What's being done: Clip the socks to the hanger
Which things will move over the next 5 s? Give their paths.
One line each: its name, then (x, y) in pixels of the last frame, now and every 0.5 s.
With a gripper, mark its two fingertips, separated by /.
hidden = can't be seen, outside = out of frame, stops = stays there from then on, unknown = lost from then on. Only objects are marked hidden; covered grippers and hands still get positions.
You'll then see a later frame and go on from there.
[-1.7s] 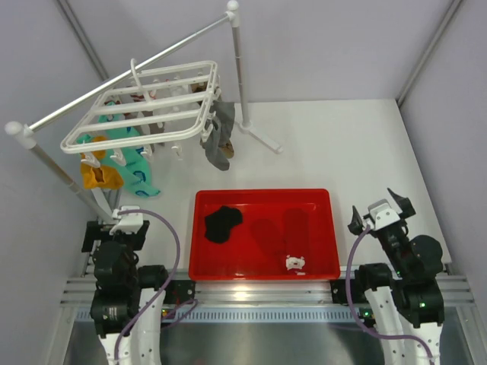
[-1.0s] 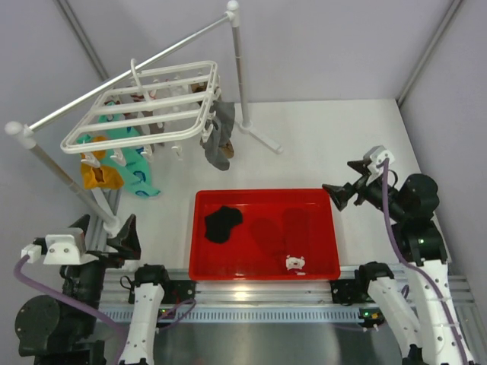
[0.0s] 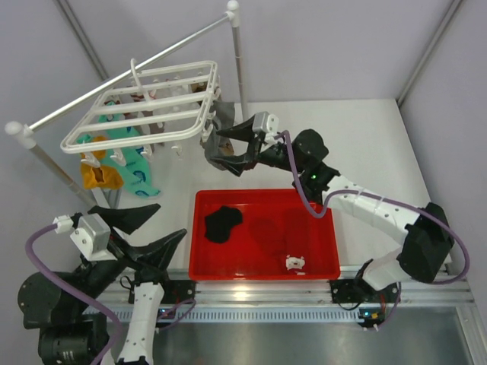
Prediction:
white clip hanger: (146, 109) (146, 109) (146, 108) (146, 108) (144, 109) (143, 110) (143, 111) (142, 110) (140, 108) (136, 105) (134, 102)
robot's left gripper: (159, 204)/(183, 227) (162, 197)/(185, 219) (160, 176)/(182, 191) (157, 158)/(177, 169) (163, 164)/(179, 173) (152, 155)/(169, 157) (155, 158)/(171, 159) (153, 154)/(168, 153) (156, 152)/(170, 152) (158, 153)/(166, 153) (159, 152)/(164, 152)
robot's right gripper: (210, 156)/(216, 133) (199, 150)/(202, 132) (199, 140)/(200, 134) (192, 147)/(193, 141) (181, 152)/(182, 147) (180, 158)/(180, 152) (174, 159)/(174, 154) (173, 163)/(174, 157) (169, 161)/(170, 155) (167, 162)/(168, 157) (166, 166)/(168, 156)

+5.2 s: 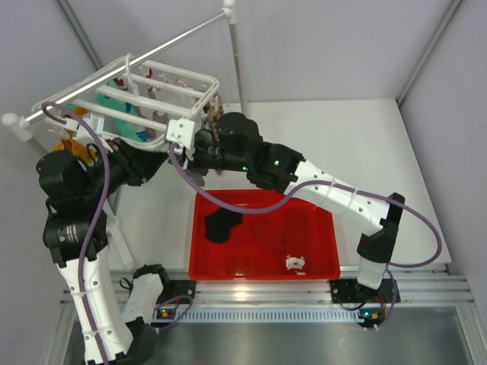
white clip hanger: (133, 102) (135, 103) (133, 102) (140, 95) (149, 93) stops
robot's right gripper: (168, 161)/(169, 157) (168, 157)/(169, 154) (168, 158)/(168, 155) (168, 158)/(169, 154) (196, 189)/(201, 156) (266, 231)/(268, 207) (246, 227)/(248, 219) (247, 220)/(251, 211) (214, 227)/(217, 218) (219, 229)/(219, 228) (225, 216)/(225, 215)

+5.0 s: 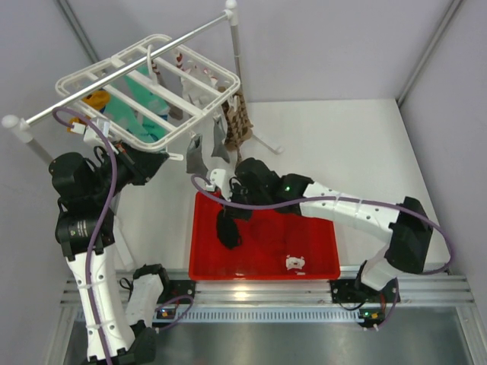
black sock: (228, 228) (254, 227) (261, 225) (261, 225) (260, 225) (256, 211) (252, 211) (248, 220) (240, 224) (232, 227) (227, 228)
black sock: (229, 230) (254, 227) (261, 226) (261, 226) (260, 226) (255, 214) (254, 215) (253, 225) (246, 229) (240, 234) (237, 236)
robot's right gripper: (225, 215)/(226, 214) (268, 218)/(268, 217) (272, 220)/(276, 211) (257, 221)/(261, 212) (258, 220)/(259, 219) (256, 198)/(256, 198) (258, 191)/(258, 190) (233, 230)/(233, 229) (214, 229)/(214, 229) (209, 232)/(211, 224) (211, 233)/(212, 232)

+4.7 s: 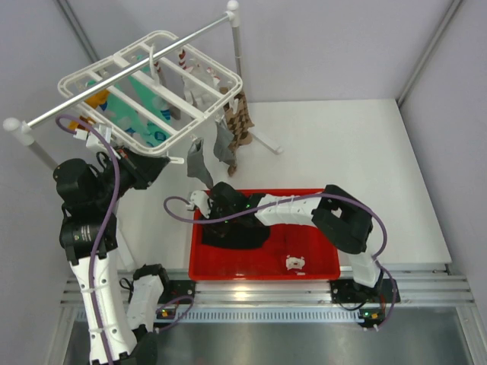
black sock: (228, 229) (227, 228) (222, 222) (214, 211) (207, 197) (201, 189) (214, 210) (227, 228) stops
robot's left gripper: (167, 158)/(167, 158) (167, 159)/(167, 159) (167, 159)/(167, 159) (169, 160)/(169, 160) (173, 162)/(173, 162) (176, 163)/(176, 163) stops
robot's right gripper: (208, 233)/(210, 226) (211, 232)/(211, 232) (210, 214)/(210, 214) (215, 196)/(215, 195) (207, 180)/(207, 179) (199, 170)/(199, 169) (199, 167)/(199, 166) (222, 215)/(223, 204) (235, 230)/(236, 220) (235, 230)/(235, 222) (235, 234)/(234, 225)

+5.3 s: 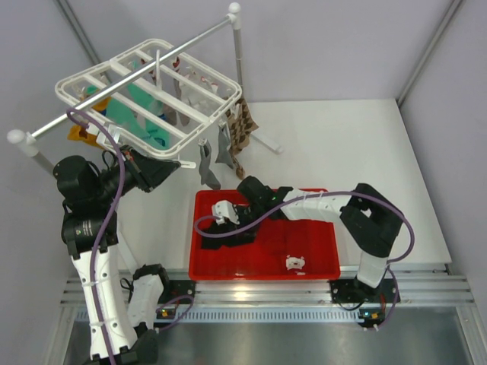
black sock: (227, 228) (227, 228) (227, 228) (227, 228) (227, 228) (227, 224) (227, 208) (215, 191) (213, 188) stops
robot's left gripper: (178, 163)/(178, 163) (178, 163)/(178, 163) (178, 164)/(178, 164) (178, 164)/(178, 164) (178, 164)/(178, 164) (178, 164)/(178, 164) (178, 165)/(178, 165) (177, 167)/(177, 167) (179, 171)/(179, 171) (182, 175)/(182, 175) (182, 177)/(182, 177)
robot's right gripper: (237, 236)/(235, 227) (237, 236)/(236, 231) (234, 236)/(233, 229) (234, 237)/(233, 232) (233, 234)/(233, 233) (231, 223)/(231, 223) (222, 191)/(222, 191) (212, 169)/(212, 168) (206, 168)/(206, 167) (205, 169)/(205, 168) (204, 165)/(205, 164)

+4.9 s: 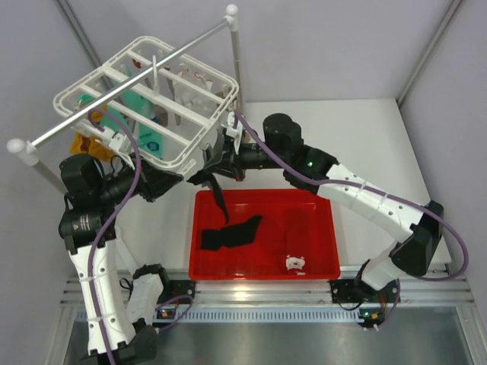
white clip hanger: (148, 103) (148, 104) (148, 104) (148, 104) (147, 104) (150, 104) (161, 106) (156, 111) (159, 108) (165, 106) (165, 103)
black sock: (212, 189) (213, 180) (215, 175) (211, 175) (207, 179) (206, 182) (197, 179) (203, 176) (224, 157) (225, 160) (236, 148)
robot's left gripper: (182, 177)/(182, 177) (181, 176)/(181, 176) (181, 176)/(181, 176) (180, 175)/(180, 175) (180, 176)/(180, 176) (176, 174)/(183, 177) (171, 179)/(186, 184) (158, 181)/(175, 182) (142, 171)/(162, 171) (150, 158)/(164, 156) (152, 151)/(166, 151)
robot's right gripper: (204, 169)/(204, 168) (203, 154)/(204, 153) (202, 144)/(202, 143) (198, 151)/(198, 150) (192, 154)/(192, 153) (191, 159)/(191, 158) (195, 155)/(195, 154) (211, 145)/(212, 144) (226, 124)/(226, 123) (225, 125)/(229, 117) (233, 142)/(240, 123)

